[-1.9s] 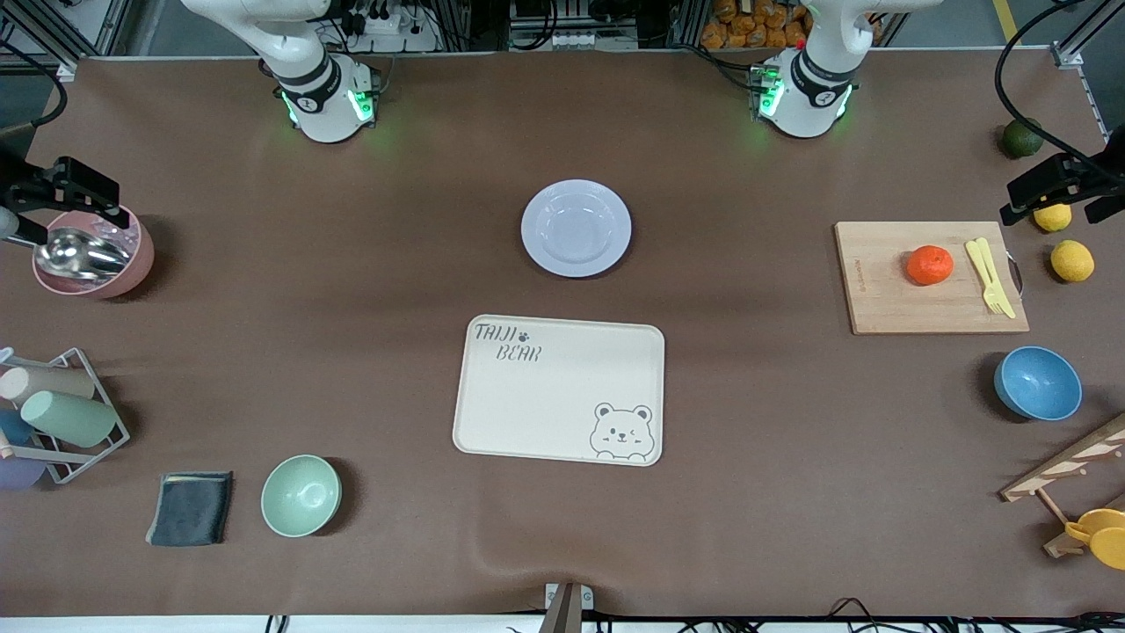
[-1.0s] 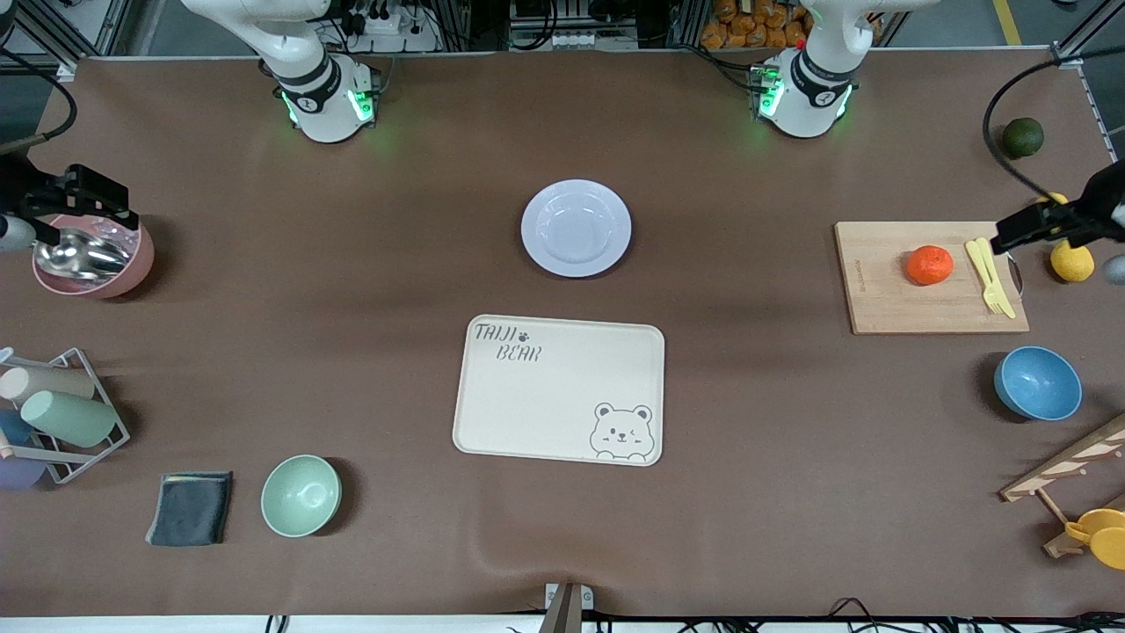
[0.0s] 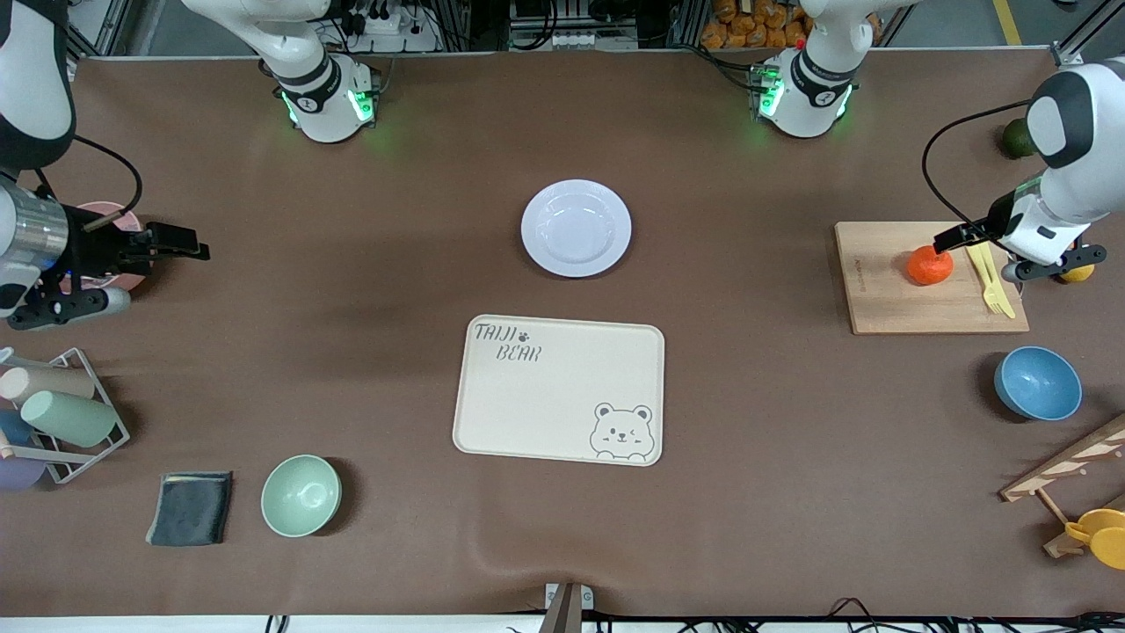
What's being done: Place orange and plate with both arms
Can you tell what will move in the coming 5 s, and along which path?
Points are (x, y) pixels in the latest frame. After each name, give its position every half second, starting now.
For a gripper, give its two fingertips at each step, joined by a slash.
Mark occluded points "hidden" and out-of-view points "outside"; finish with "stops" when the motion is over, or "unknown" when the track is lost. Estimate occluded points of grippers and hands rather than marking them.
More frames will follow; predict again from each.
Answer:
orange: (930, 265) (930, 265) (930, 265) (930, 265) (930, 265) (933, 272) (909, 293) (795, 297) (691, 278) hidden hidden
robot's left gripper: (939, 249)/(988, 237) (933, 257)/(977, 243) (923, 261)/(965, 248) (918, 264)/(959, 252) (915, 265)/(954, 253) (919, 269)/(949, 260) (898, 292)/(933, 286) (771, 294)/(807, 287) (643, 263)/(678, 252) (578, 226)/(608, 215) (569, 228)/(597, 215)
robot's right gripper: (151, 267)/(205, 253) (196, 272)/(240, 259) (224, 271)/(262, 259) (241, 273)/(276, 263) (262, 274)/(292, 268) (279, 276)/(302, 269) (290, 281)/(306, 272) (311, 279)/(324, 270) (358, 282)/(369, 272) (393, 276)/(406, 266) (418, 272)/(432, 262)

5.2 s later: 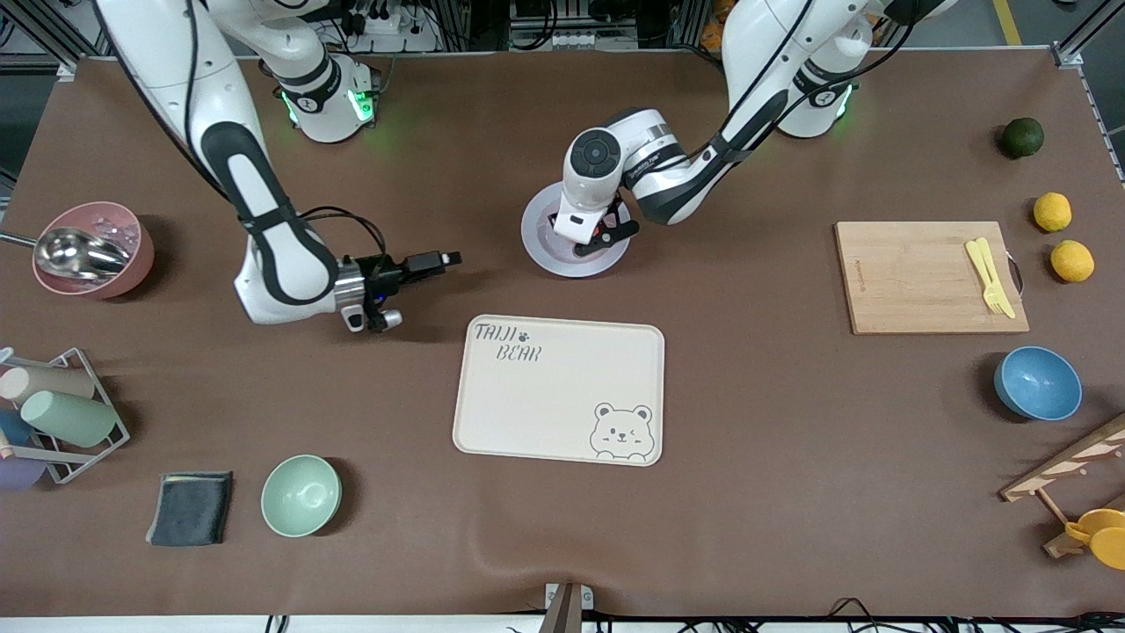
orange: hidden hidden (582, 230) (582, 230) (582, 230) (585, 230) (594, 238) (598, 243) (593, 274) (587, 313) (581, 352)
white plate: (577, 229) (577, 229) (577, 229) (577, 229) (577, 229) (579, 227) (584, 228) (588, 230) (586, 260) (581, 298) (577, 336)
robot's left gripper: (568, 229)/(596, 217) (560, 248)/(600, 229) (624, 287)/(671, 266) (744, 323)/(801, 303) (812, 320)/(875, 301) (817, 313)/(881, 293) (868, 302)/(938, 288) (946, 264)/(1022, 258) (960, 258)/(1033, 251) stops
robot's right gripper: (446, 266)/(461, 256) (473, 261)/(487, 251) (491, 255)/(504, 246) (510, 250)/(523, 241) (527, 244)/(540, 235) (542, 239)/(551, 233) (550, 237)/(551, 236) (552, 239)/(553, 238) (539, 260)/(540, 259) (535, 308)/(536, 307) (535, 335)/(537, 335)

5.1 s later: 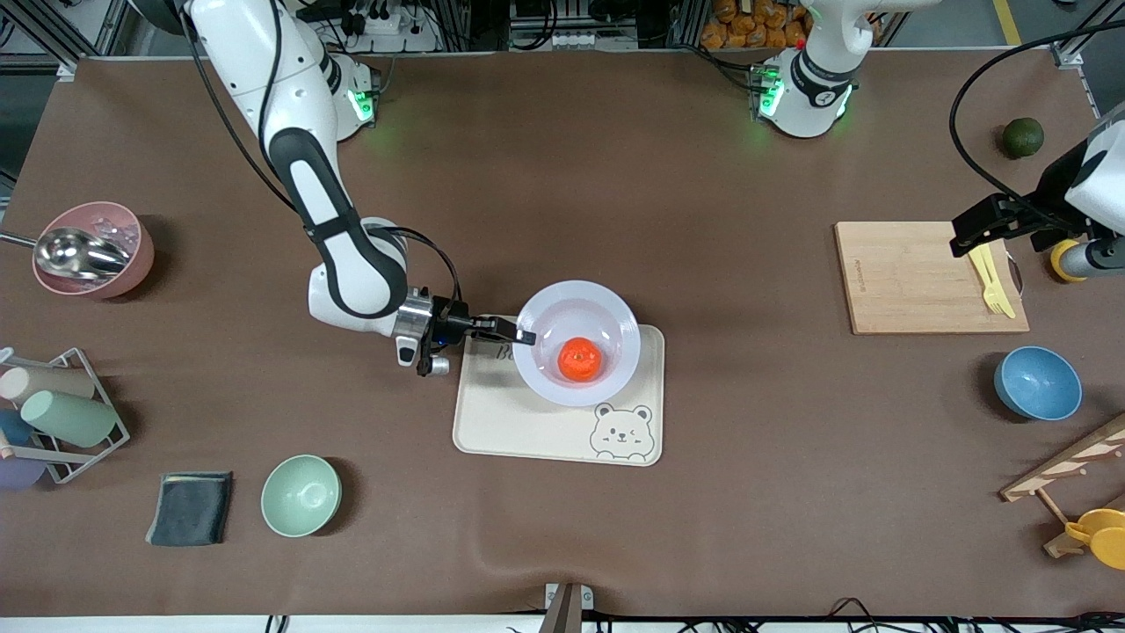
orange: (580, 359) (571, 378) (563, 393) stops
white plate: (577, 343) (570, 362) (563, 377) stops
robot's right gripper: (536, 340)/(537, 340) (530, 362)/(531, 362) (521, 373)/(523, 373) (517, 375)/(523, 374) (515, 375)/(523, 374) (509, 376)/(518, 376) (503, 374)/(514, 376) (481, 374)/(495, 378) (419, 361)/(443, 365) (313, 356)/(350, 354) (228, 339)/(276, 331)

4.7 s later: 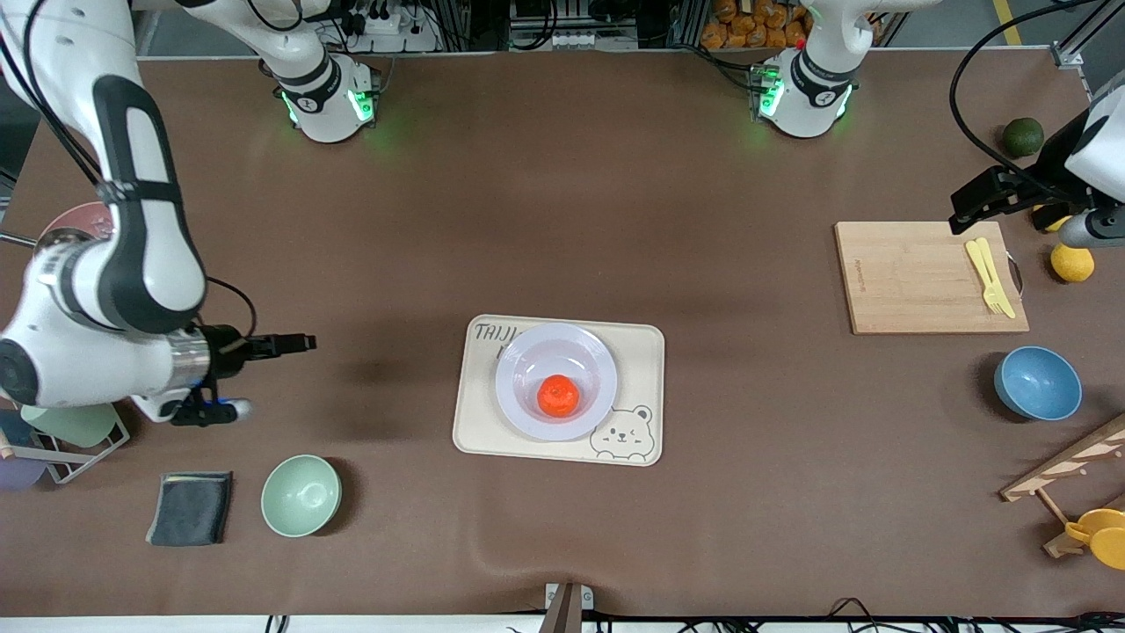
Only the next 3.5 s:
robot's right gripper: (271, 347)/(313, 342) (200, 334)/(253, 325) (101, 310)/(163, 304) (53, 256)/(125, 247) (36, 198)/(115, 194) (42, 198)/(120, 195) (34, 211)/(112, 208) (54, 231)/(127, 229)

